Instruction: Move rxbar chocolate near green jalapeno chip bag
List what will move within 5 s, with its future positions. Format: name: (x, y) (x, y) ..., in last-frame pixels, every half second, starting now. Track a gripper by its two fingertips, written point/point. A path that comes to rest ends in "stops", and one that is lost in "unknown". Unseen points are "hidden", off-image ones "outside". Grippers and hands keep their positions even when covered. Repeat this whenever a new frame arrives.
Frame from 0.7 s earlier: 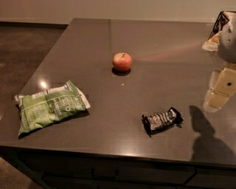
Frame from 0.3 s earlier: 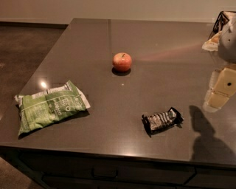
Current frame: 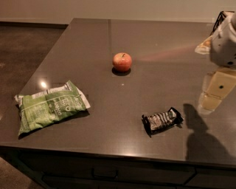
black rxbar chocolate bar: (163, 121) (163, 121) (163, 121) (163, 121) (163, 121) (162, 123) (160, 120) (149, 113) (130, 107) (112, 103) (104, 104)
robot gripper: (204, 112)/(197, 51) (194, 122)/(181, 65) (189, 133)/(171, 76) (186, 141)/(164, 86) (179, 138)/(162, 97) (171, 133)/(161, 109) (167, 127)/(162, 111) (156, 119)/(153, 108) (137, 110)/(134, 102) (118, 104)/(116, 97) (110, 105)/(108, 98)

